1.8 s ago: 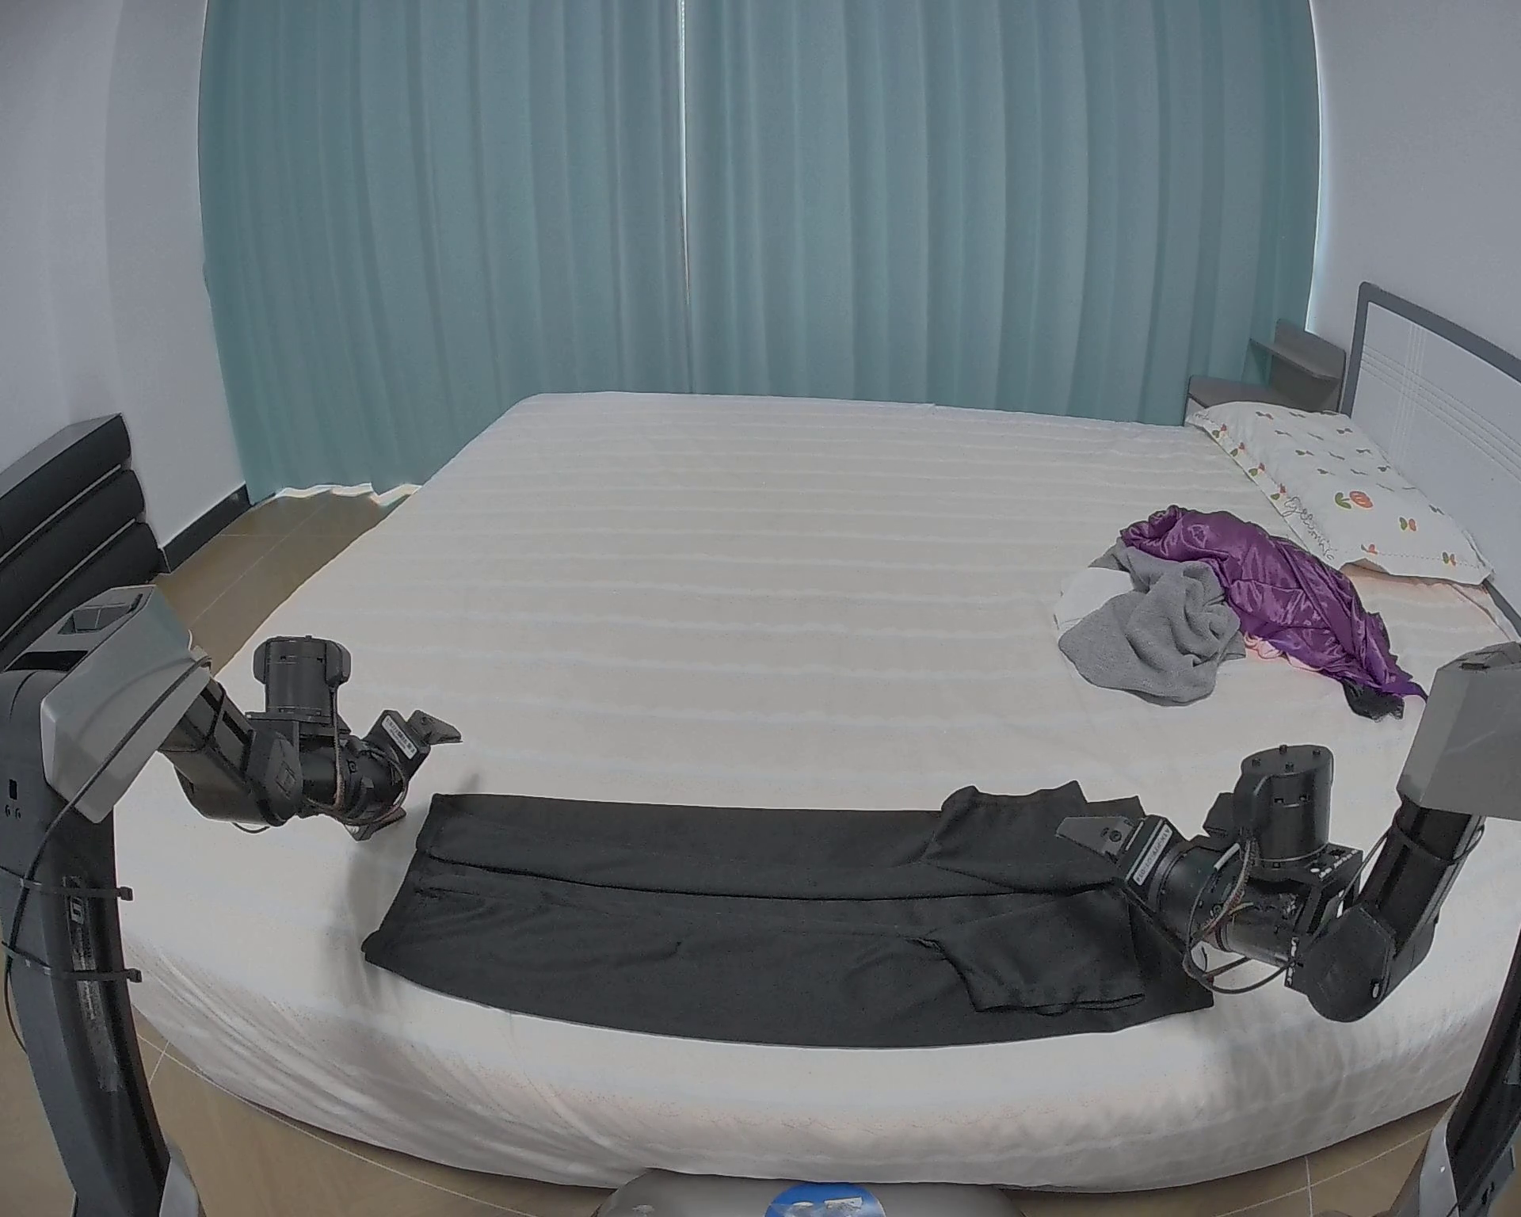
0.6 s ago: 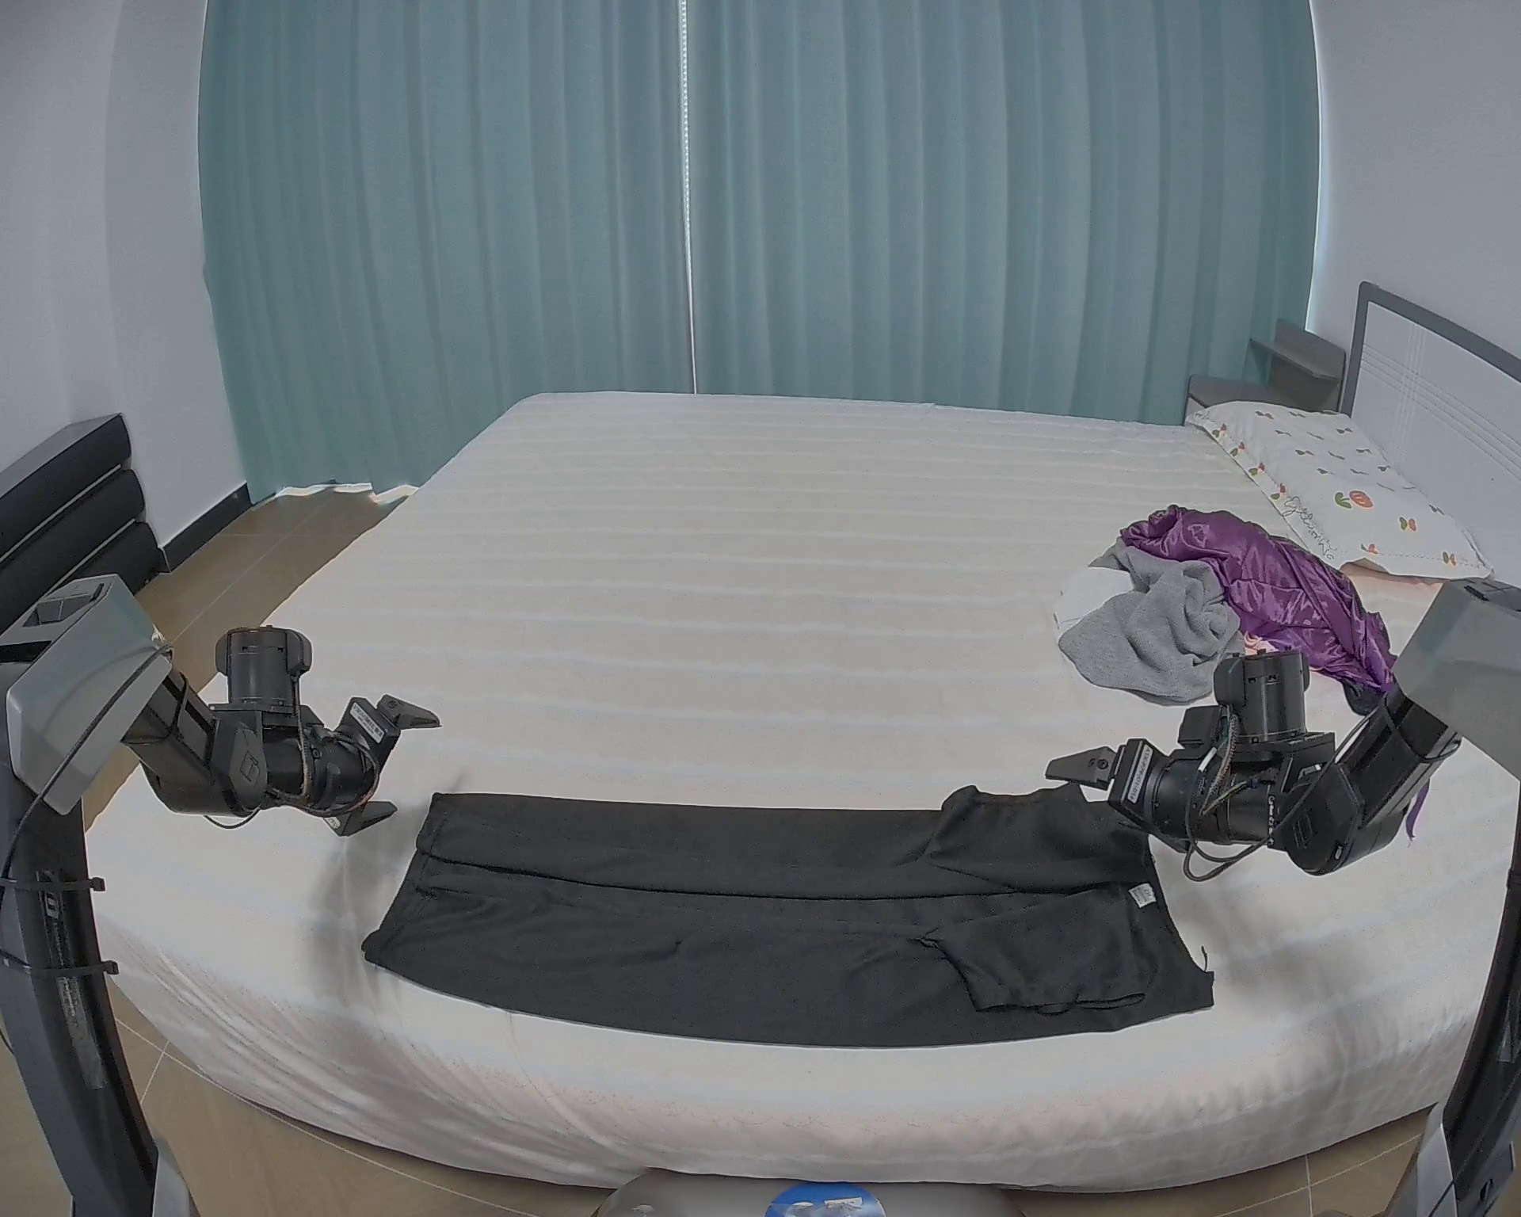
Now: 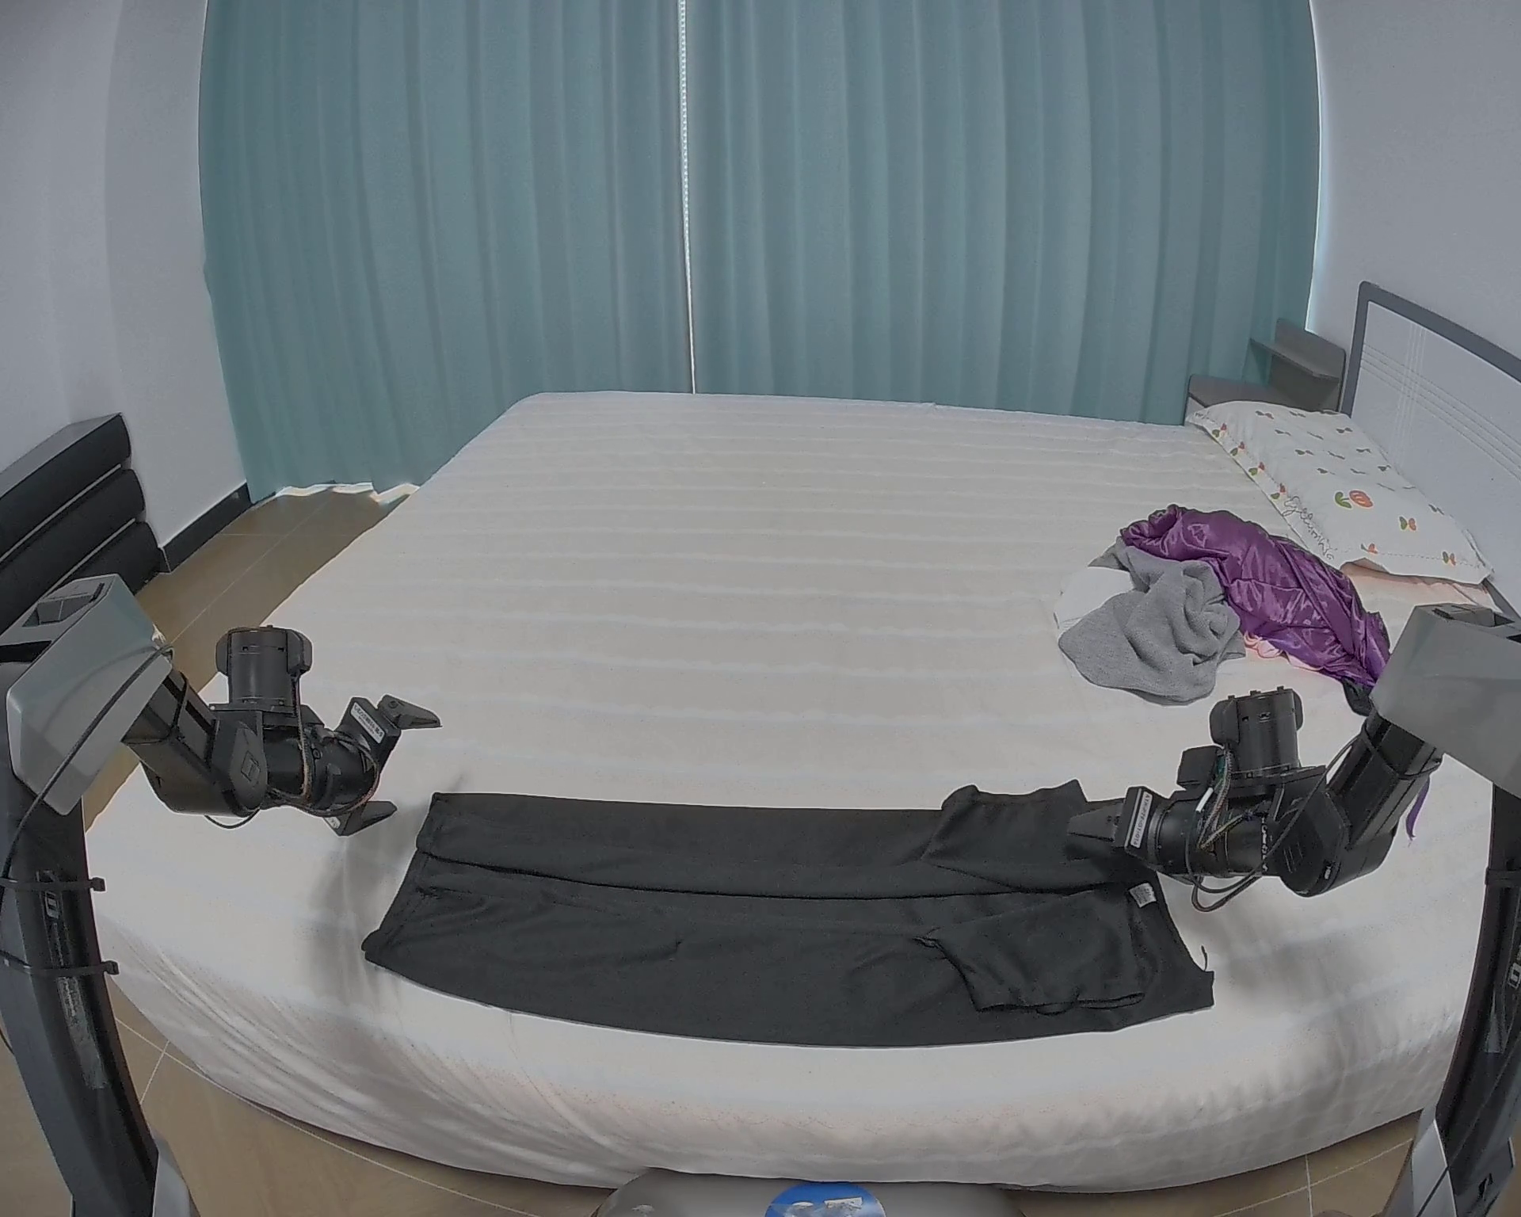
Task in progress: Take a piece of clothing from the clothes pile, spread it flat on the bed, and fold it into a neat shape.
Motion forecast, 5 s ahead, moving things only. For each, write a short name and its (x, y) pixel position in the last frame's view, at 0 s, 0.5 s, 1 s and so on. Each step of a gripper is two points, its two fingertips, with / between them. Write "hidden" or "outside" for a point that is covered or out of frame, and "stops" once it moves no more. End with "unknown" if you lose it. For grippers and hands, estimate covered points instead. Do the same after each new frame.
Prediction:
robot's left gripper: (391, 802)/(433, 721) (391, 802)/(433, 721) (390, 804)/(432, 722) (389, 805)/(432, 723) (388, 802)/(431, 720) (380, 829)/(440, 758) (401, 835)/(477, 778) (444, 825)/(448, 822) (433, 782)/(437, 779) (425, 756)/(428, 752) (420, 813)/(424, 809)
robot's right gripper: (1071, 828)/(1118, 849) (1122, 853)/(1126, 855) (1101, 832)/(1153, 859) (1086, 821)/(1153, 891) (1071, 817)/(1135, 882) (1107, 839)/(1110, 843) (1098, 834)/(1102, 839) (1101, 831)/(1105, 836) (1105, 814)/(1109, 818) (1113, 796)/(1117, 800) (1116, 822)/(1120, 826)

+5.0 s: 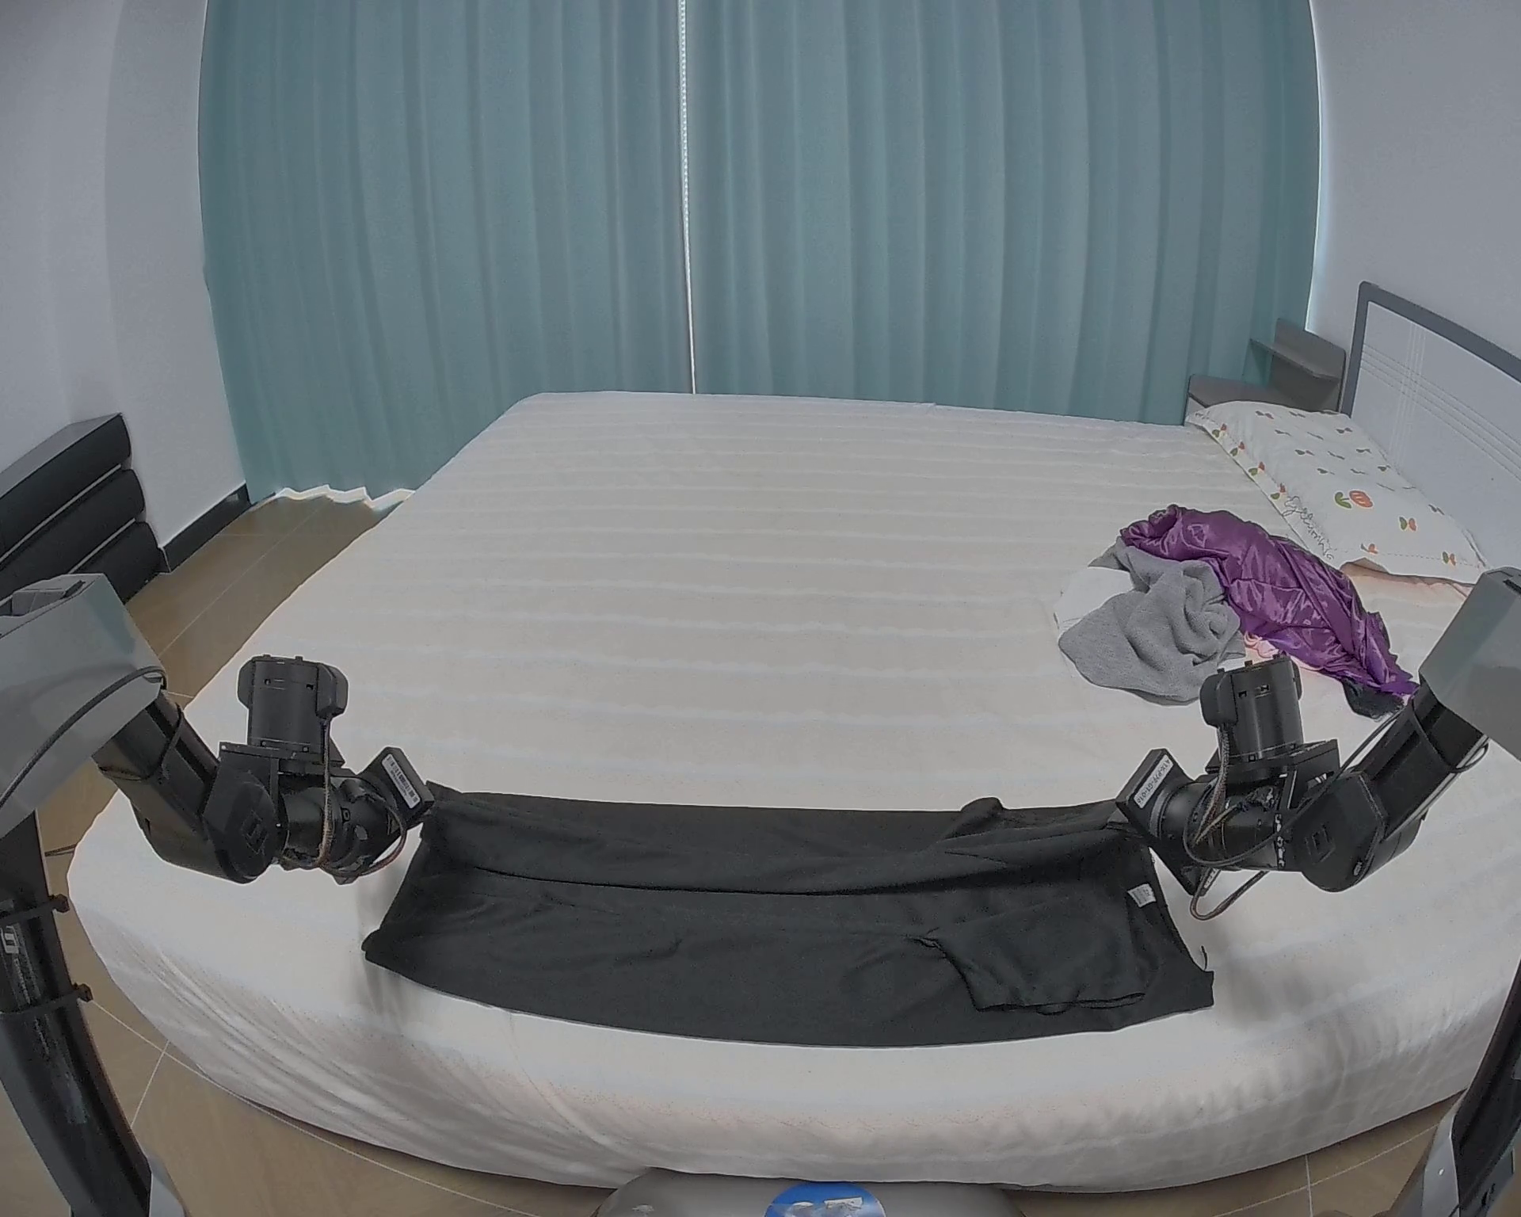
black garment: (799, 917) (799, 919) (799, 920) (799, 920) (799, 920) (799, 920) (799, 920) (798, 919) (796, 913) (793, 893) (790, 872)
robot's left gripper: (420, 813)/(424, 809) (384, 858)/(453, 792) (425, 781)/(488, 715) (452, 850)/(511, 785) (411, 876)/(476, 823) (411, 822)/(475, 770) (426, 845)/(491, 796) (449, 836)/(453, 833) (430, 773)/(434, 770) (424, 690)/(428, 687) (432, 682)/(435, 678)
robot's right gripper: (1116, 822)/(1120, 826) (1121, 835)/(1126, 839) (1121, 834)/(1125, 838) (1121, 835)/(1125, 840) (1126, 838)/(1130, 842) (1128, 841)/(1132, 845) (1125, 843)/(1129, 847) (1125, 841)/(1129, 846) (1126, 805)/(1129, 810) (1119, 708)/(1122, 713) (1107, 703)/(1110, 708)

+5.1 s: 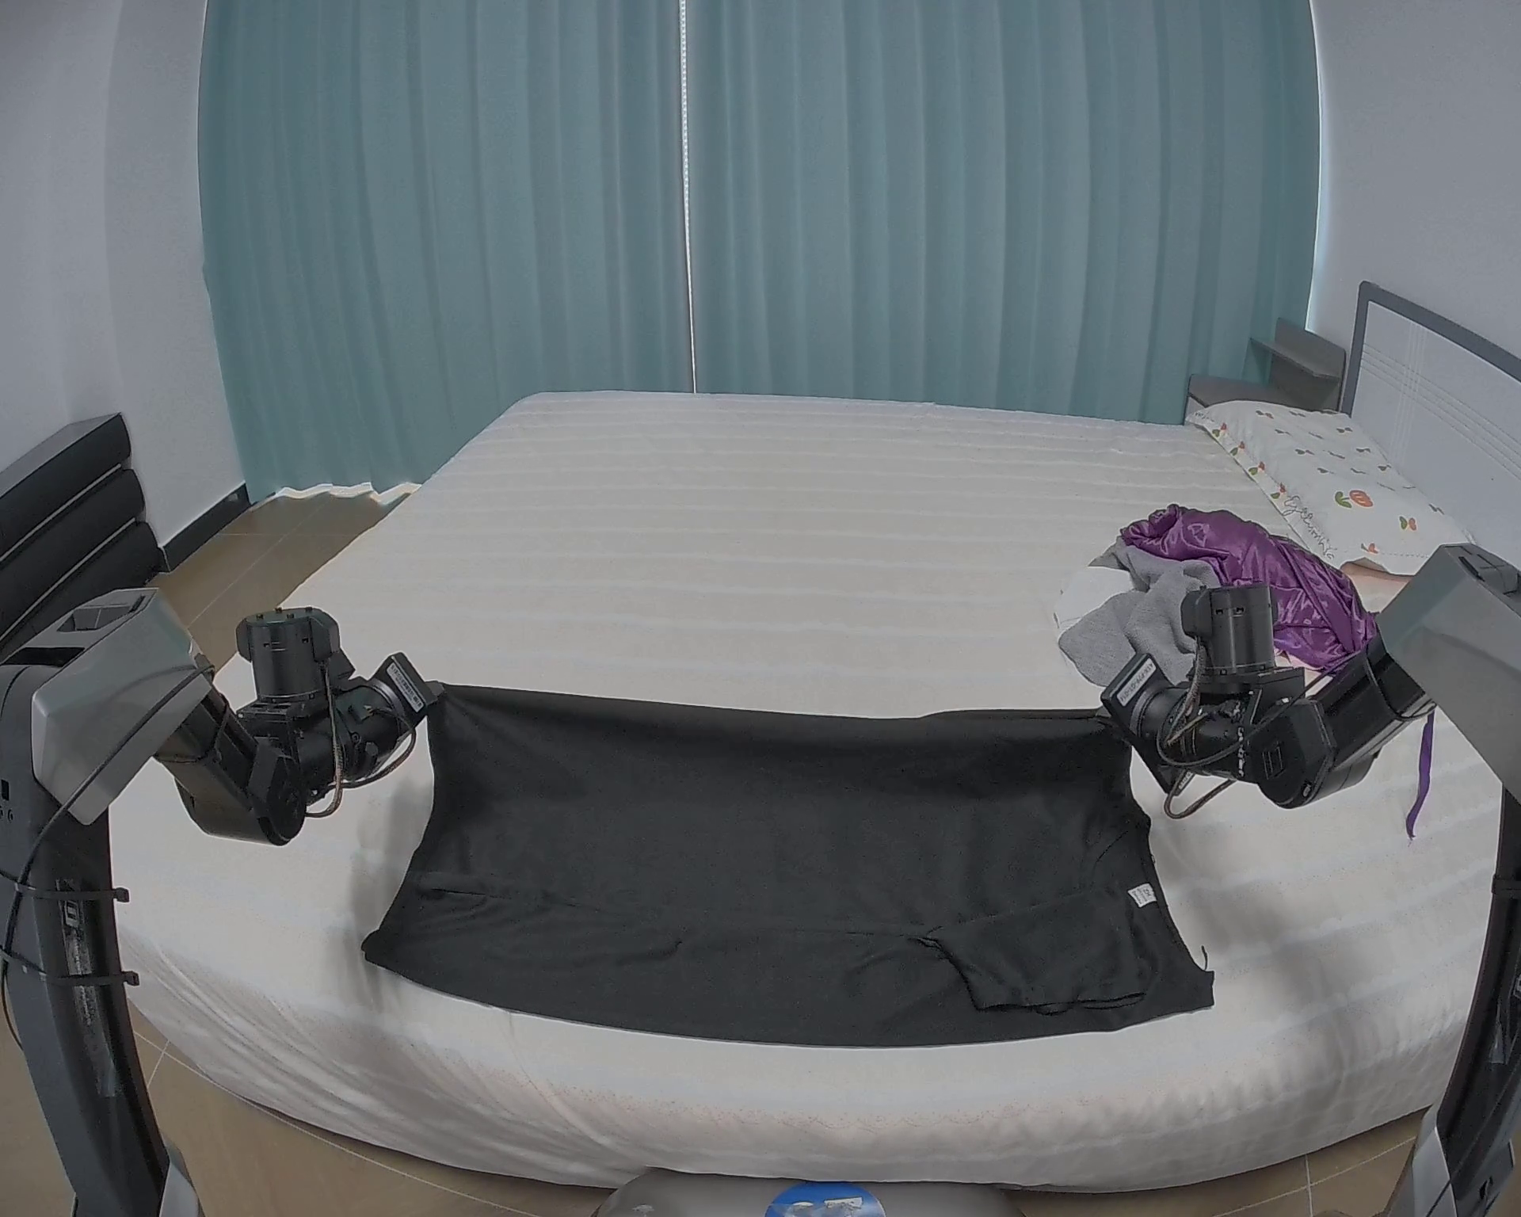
black garment: (789, 868) (791, 901) (794, 910) stops
robot's left gripper: (432, 690)/(435, 686) (423, 753)/(426, 750) (427, 828)/(430, 824) (396, 862)/(452, 806) (412, 818)/(466, 756) (460, 823)/(519, 762) (438, 822)/(499, 761) (414, 765)/(471, 698) (431, 794)/(487, 730) (449, 779)/(453, 774) (446, 780)/(449, 776)
robot's right gripper: (1107, 716)/(1111, 721) (1119, 800)/(1123, 804) (1116, 857)/(1120, 861) (1092, 829)/(1156, 894) (1118, 782)/(1175, 855) (1118, 775)/(1170, 850) (1123, 767)/(1174, 842) (1114, 734)/(1160, 809) (1117, 764)/(1161, 837) (1116, 773)/(1160, 846) (1116, 783)/(1142, 825)

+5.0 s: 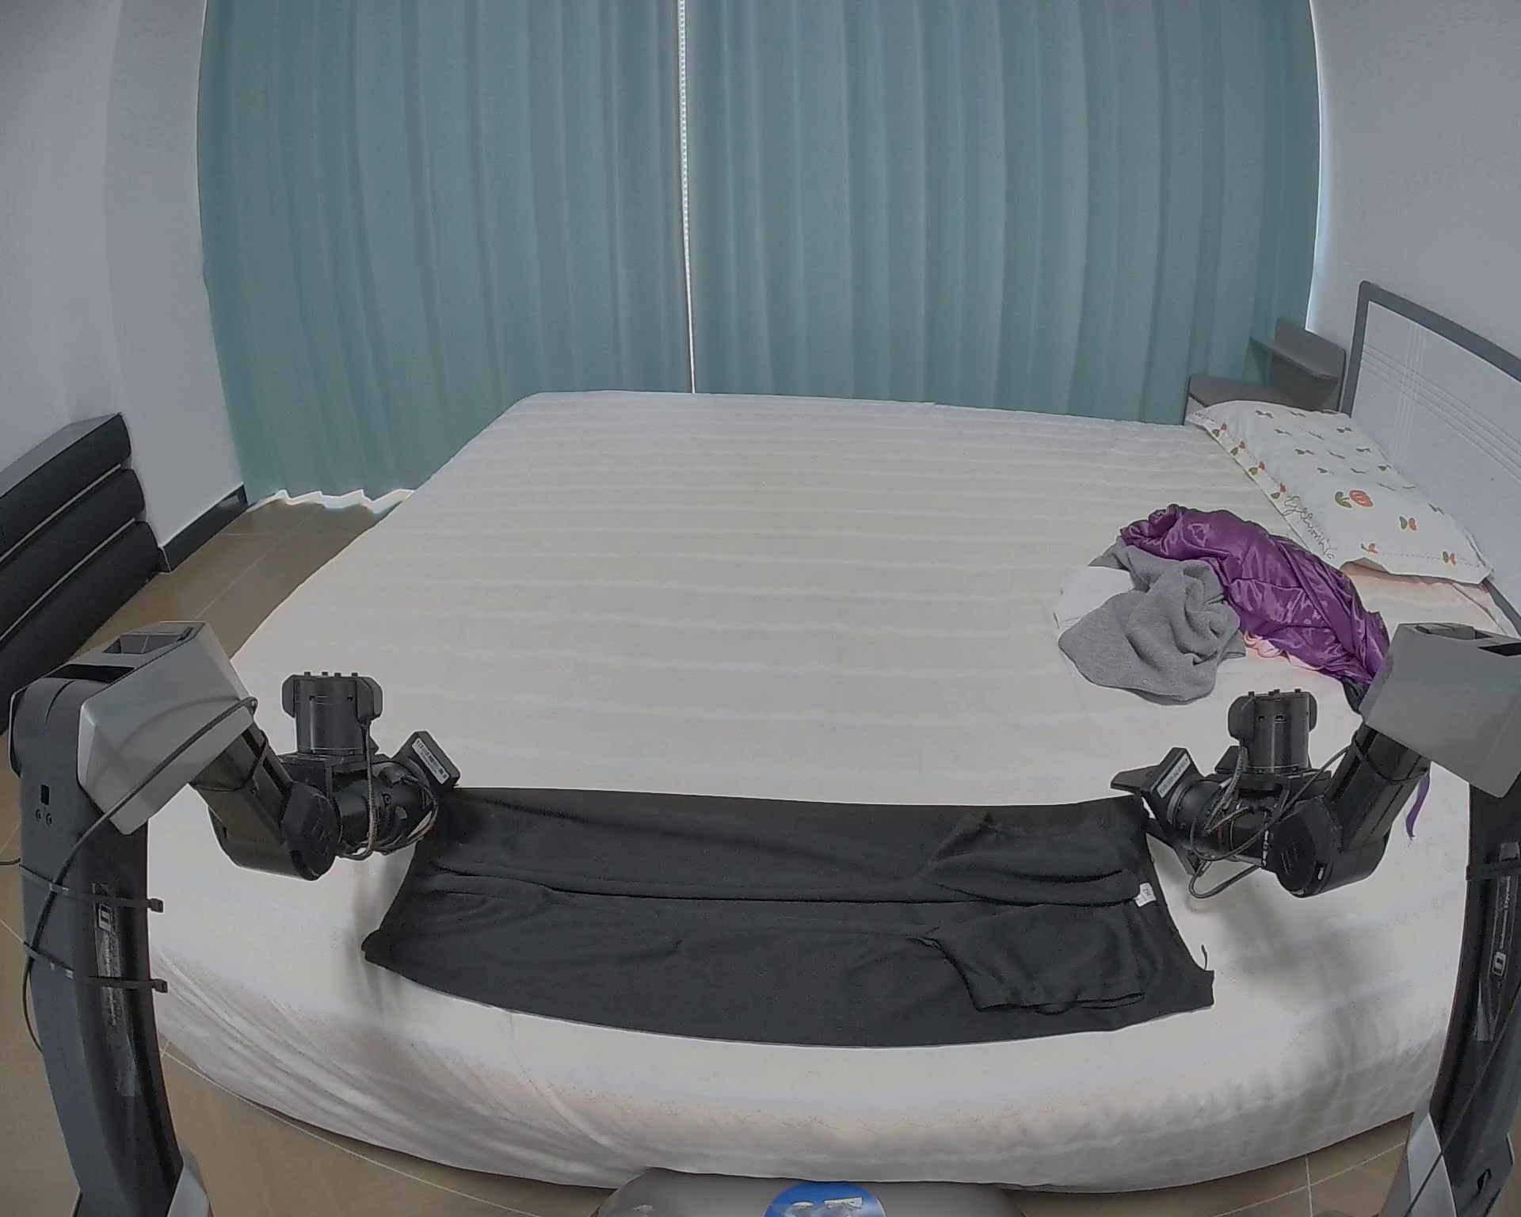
black garment: (796, 913) (796, 913) (796, 913) (793, 893) (791, 880) stops
robot's left gripper: (446, 780)/(449, 776) (448, 783)/(451, 779) (417, 812)/(472, 745) (406, 811)/(458, 736) (420, 813)/(488, 764) (417, 828)/(494, 798) (442, 833)/(476, 821) (453, 824)/(459, 822) (458, 816)/(464, 814) (462, 816)/(468, 813) (470, 788)/(476, 785)
robot's right gripper: (1116, 783)/(1142, 825) (1133, 804)/(1137, 809) (1124, 765)/(1165, 838) (1155, 750)/(1184, 832) (1150, 756)/(1178, 839) stops

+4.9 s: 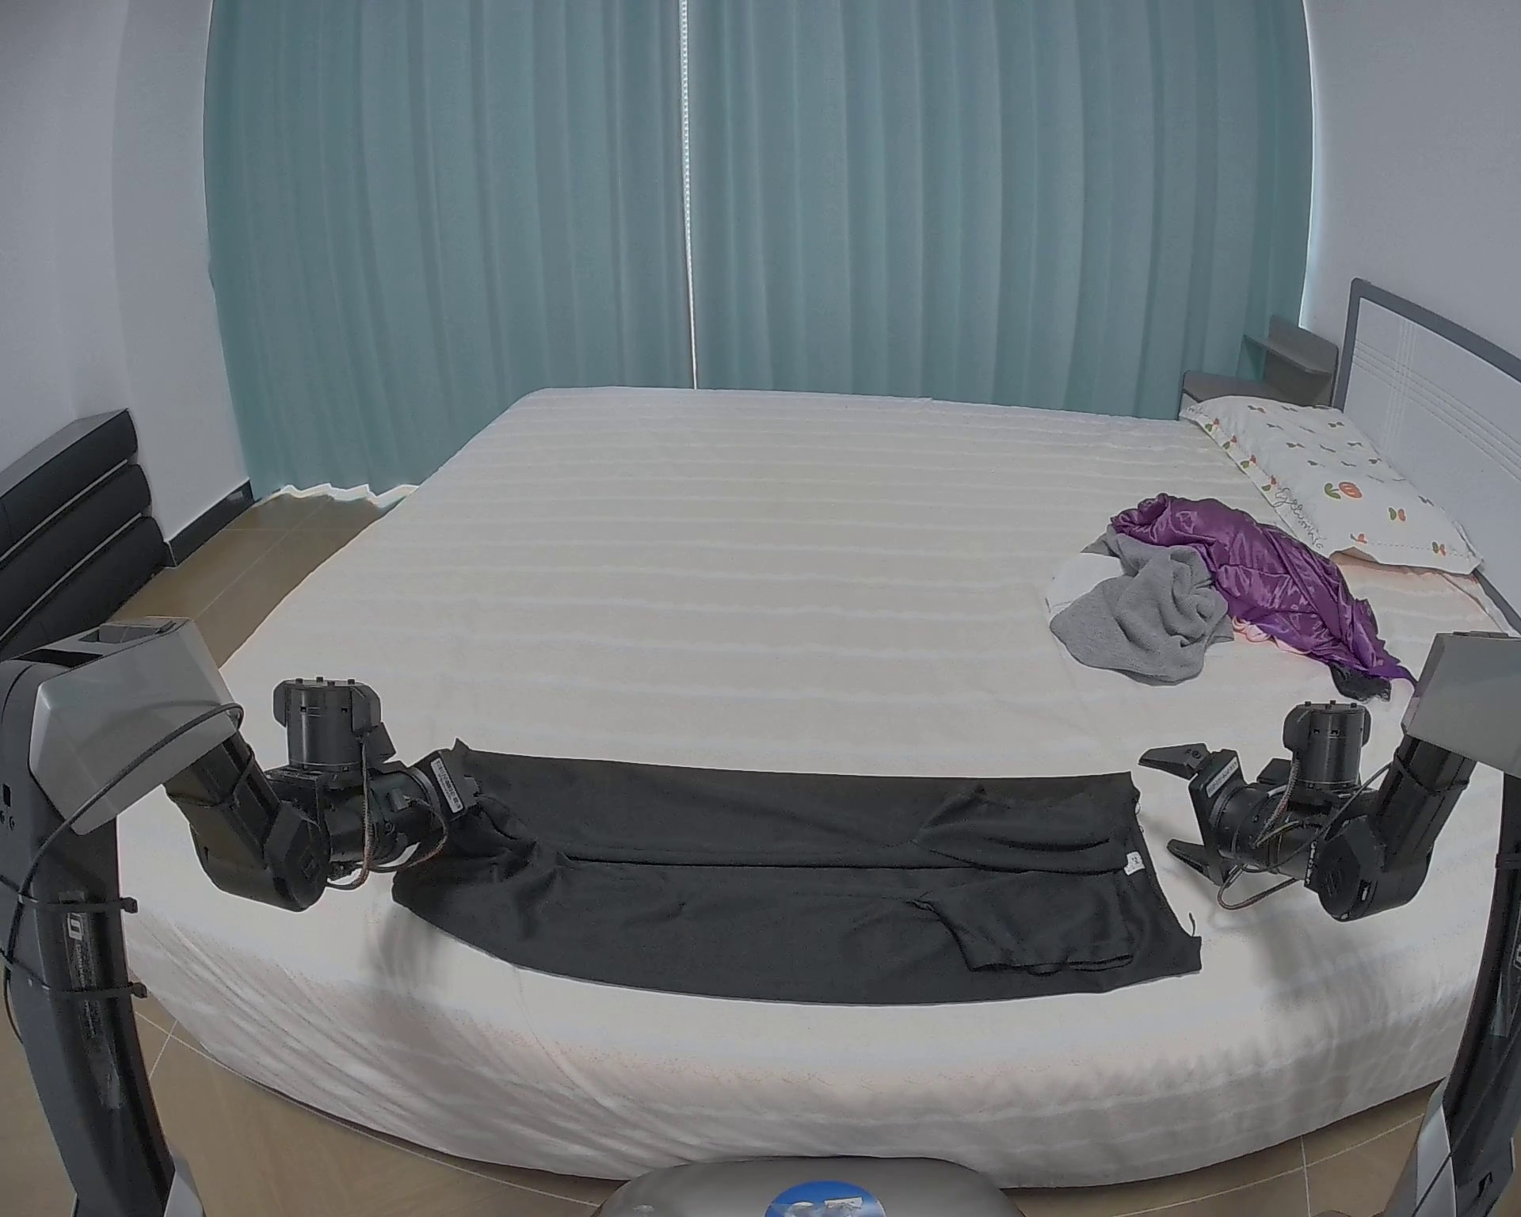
black garment: (796, 880) (796, 880) (794, 865) (792, 851) (751, 854) (694, 859) (630, 863) (582, 868) (580, 875) (578, 875) (600, 875)
robot's left gripper: (467, 788)/(472, 784) (474, 793)/(480, 790) (475, 791)/(481, 787) (480, 782)/(486, 779) (489, 763)/(495, 759) (518, 745)/(525, 741) (607, 737)/(615, 733) (672, 762)/(681, 758) (627, 803)/(729, 760) (513, 774)/(588, 699) (462, 807)/(517, 723)

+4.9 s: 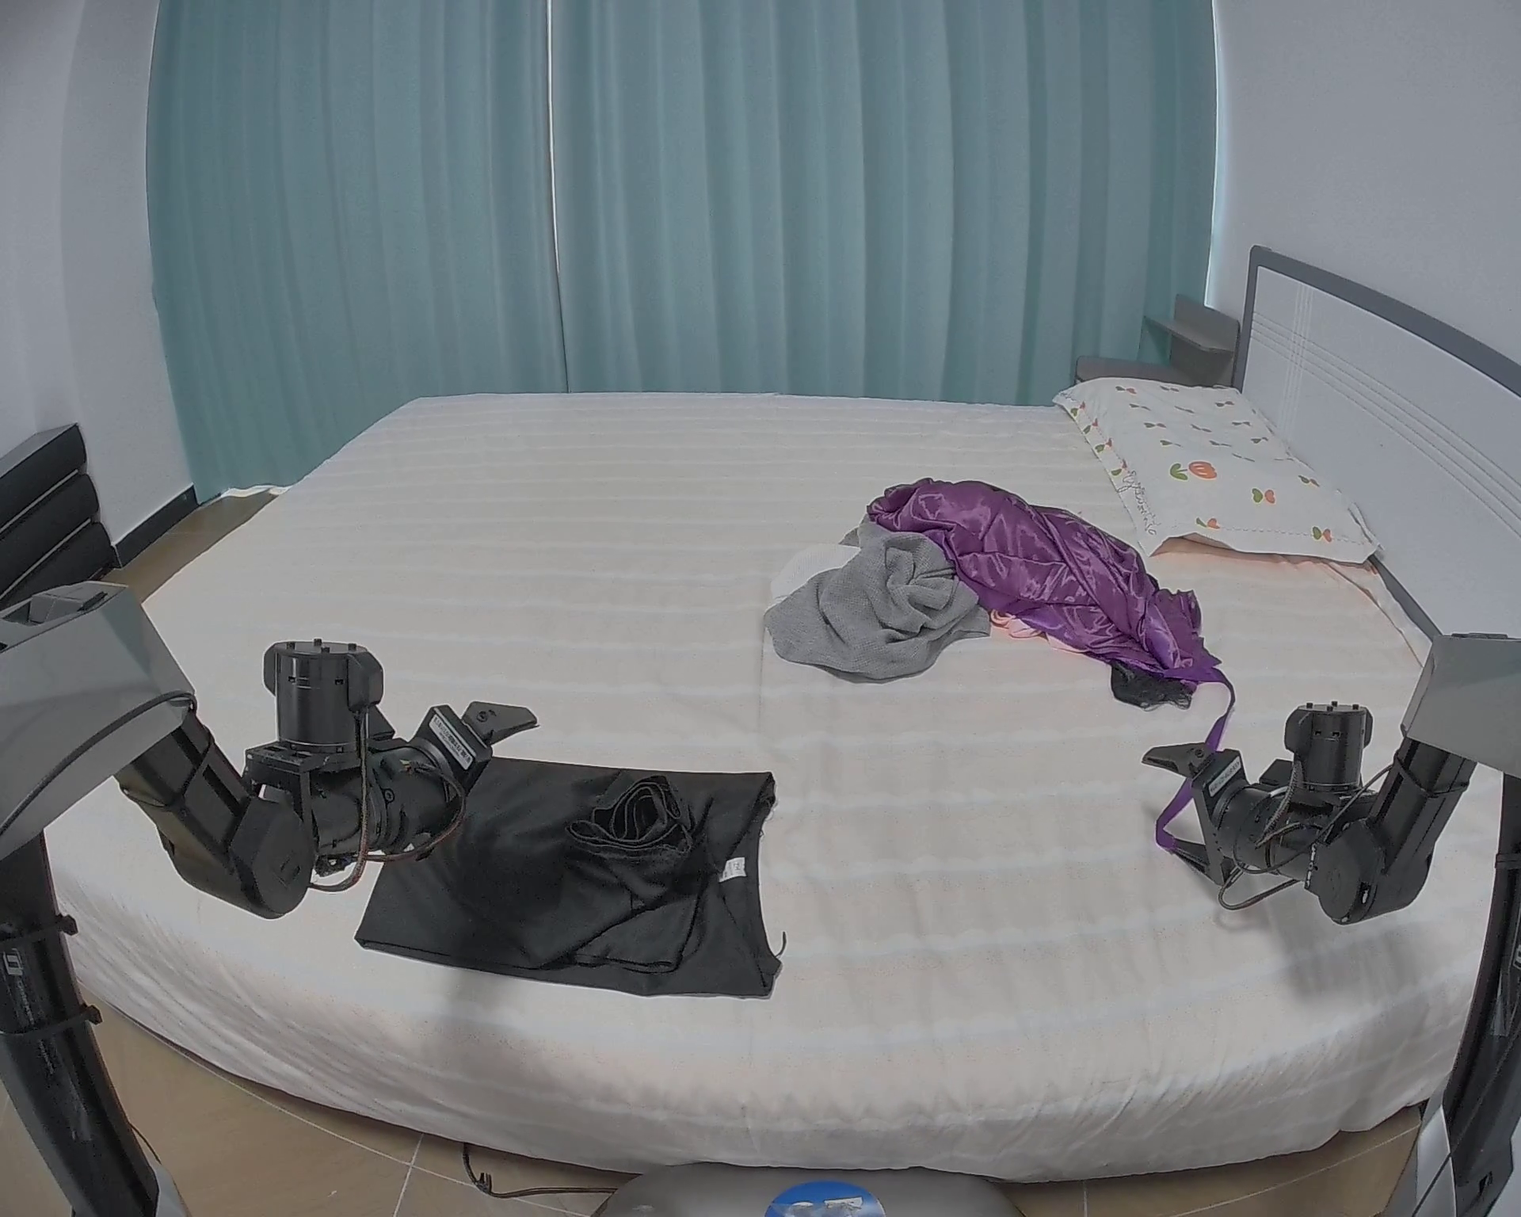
black garment: (580, 875) (683, 877) (787, 880) (871, 881) (888, 888) stops
robot's left gripper: (470, 800)/(526, 717) (456, 827)/(510, 745) (457, 839)/(511, 758) (460, 848)/(515, 768) (462, 853)/(518, 774) stops
robot's right gripper: (1145, 761)/(1170, 844) (1122, 752)/(1154, 837) (1017, 799)/(1084, 870) (913, 834)/(1018, 877) (918, 832)/(1020, 861) (1041, 892)/(1049, 894) (1082, 903)/(1125, 914) (1043, 782)/(1141, 828) (932, 797)/(1025, 856) (941, 804)/(1029, 856) (1028, 745)/(1101, 800)

